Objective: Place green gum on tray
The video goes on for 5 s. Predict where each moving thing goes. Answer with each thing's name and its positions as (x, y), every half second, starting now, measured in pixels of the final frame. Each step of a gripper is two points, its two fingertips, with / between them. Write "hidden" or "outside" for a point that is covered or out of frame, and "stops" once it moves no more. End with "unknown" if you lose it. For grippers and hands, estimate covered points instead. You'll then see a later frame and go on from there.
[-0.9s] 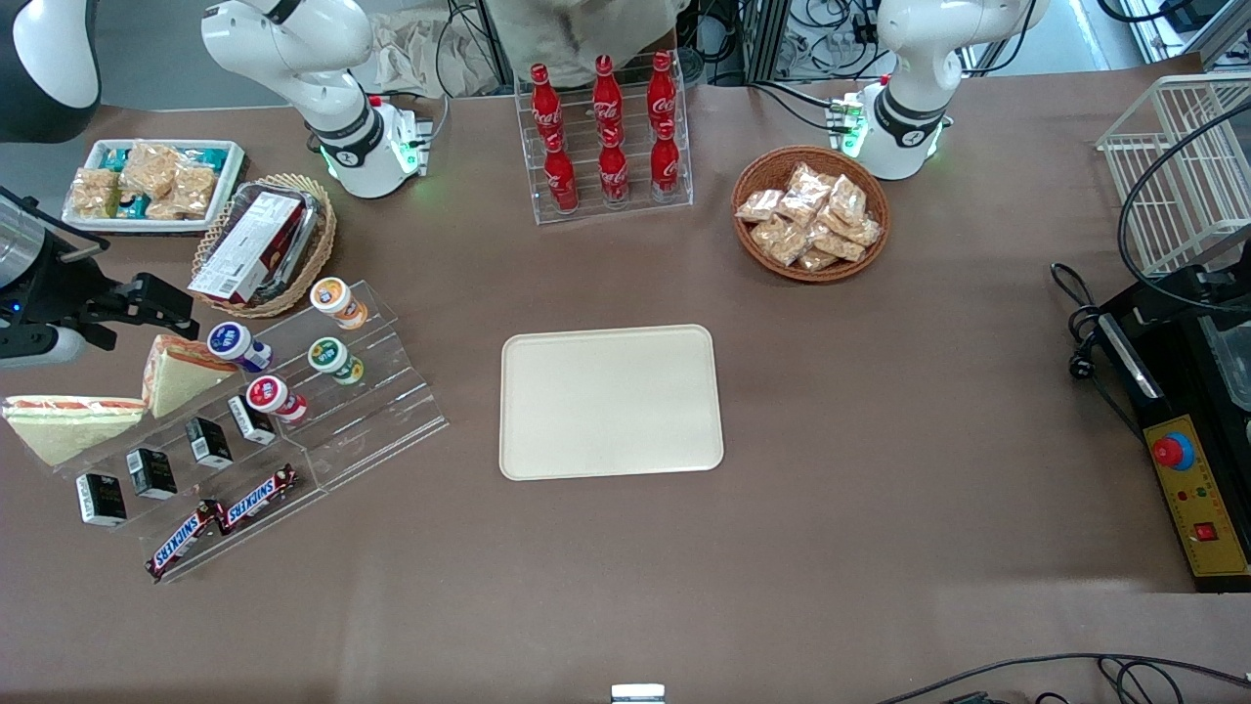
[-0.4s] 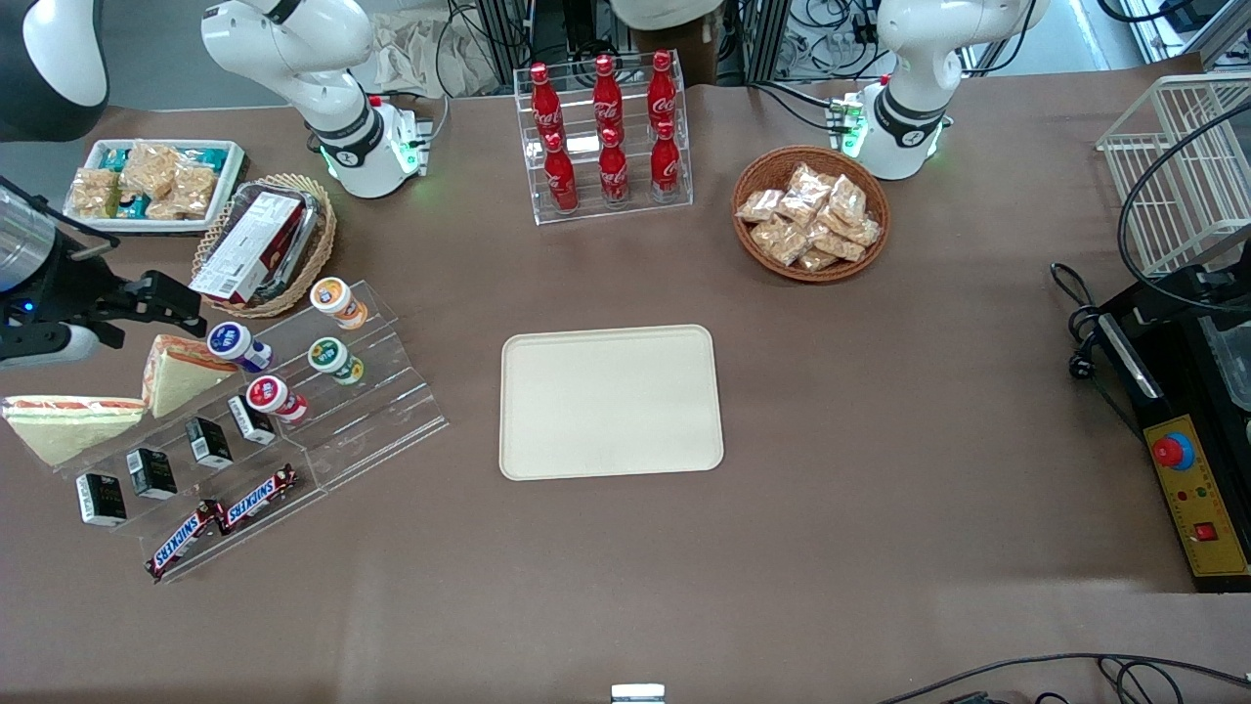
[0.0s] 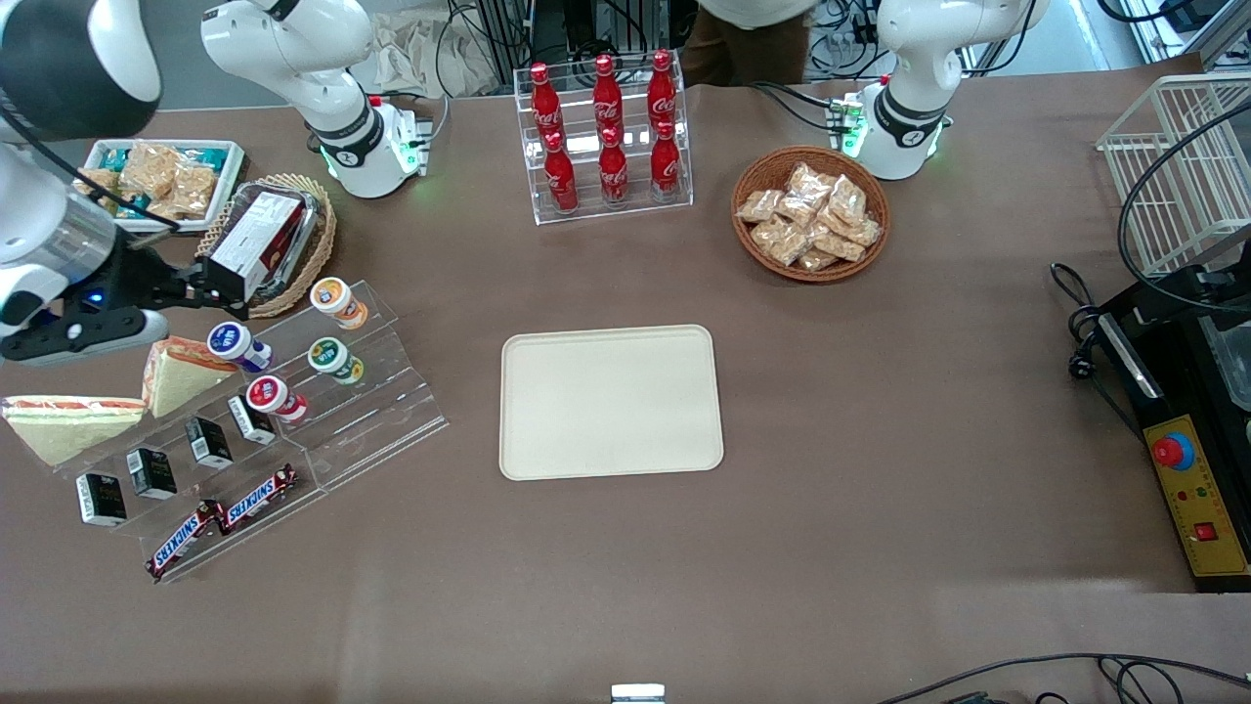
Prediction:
green gum bottle: (336, 360) (336, 360) (336, 360) (336, 360) (336, 360) (336, 360) (314, 357) (302, 318) (420, 286) (528, 327) (532, 338)
gripper: (172, 331)/(245, 314) (236, 343)/(300, 326) (285, 358)/(342, 342) (304, 366)/(358, 351) (308, 362)/(361, 347) (322, 360)/(355, 351) (300, 358)/(335, 347) (266, 314)/(307, 303) (388, 270)/(431, 268) (513, 319)/(550, 322) (524, 340)/(555, 344)

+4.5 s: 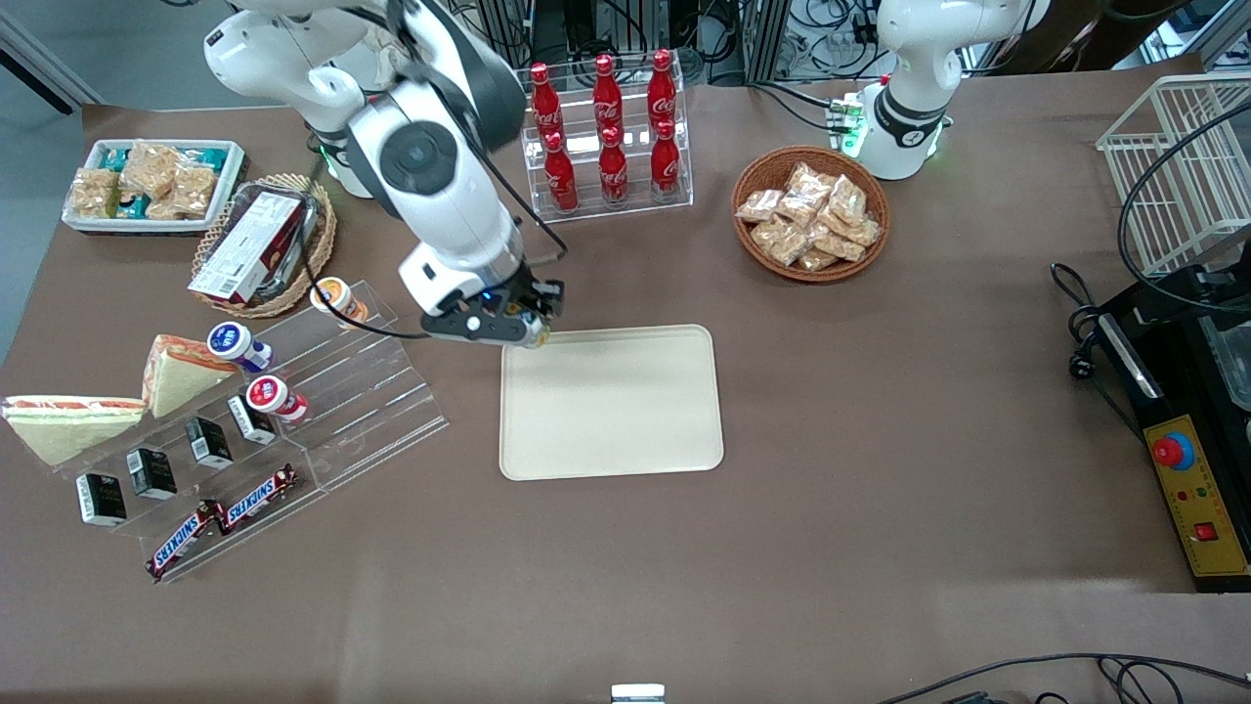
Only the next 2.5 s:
green gum bottle: (528, 327) (531, 337) (535, 348) stops
gripper: (510, 315)/(547, 319) (524, 339)/(555, 343) (528, 352)/(558, 356) (516, 352)/(565, 359) (484, 332)/(541, 340) (341, 288)/(416, 286)

